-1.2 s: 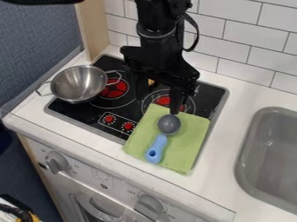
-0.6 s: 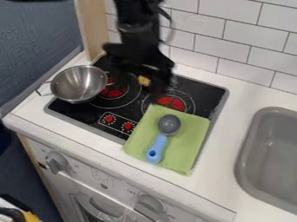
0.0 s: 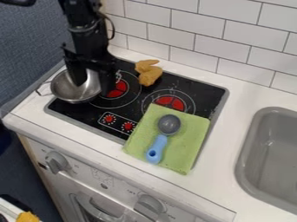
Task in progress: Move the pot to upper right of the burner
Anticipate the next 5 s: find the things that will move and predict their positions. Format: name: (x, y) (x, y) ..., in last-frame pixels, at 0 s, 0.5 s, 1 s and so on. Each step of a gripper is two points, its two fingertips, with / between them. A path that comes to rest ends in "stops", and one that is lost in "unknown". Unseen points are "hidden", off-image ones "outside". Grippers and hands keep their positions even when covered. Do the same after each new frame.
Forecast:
steel pot with two handles: (79, 84) (83, 84) (86, 85) (86, 85) (86, 85) (86, 85) (84, 87) (82, 91) (79, 94) (145, 68) (177, 76)
black robot gripper: (79, 85)/(105, 95) (90, 94)/(107, 102) (99, 93)/(106, 95) (118, 79)/(126, 83) (113, 76)/(129, 83) (82, 92)/(110, 103) (88, 101)/(111, 111) (93, 103)/(105, 110) (93, 98)/(99, 104) (159, 68)/(165, 73) (190, 79)/(196, 86)

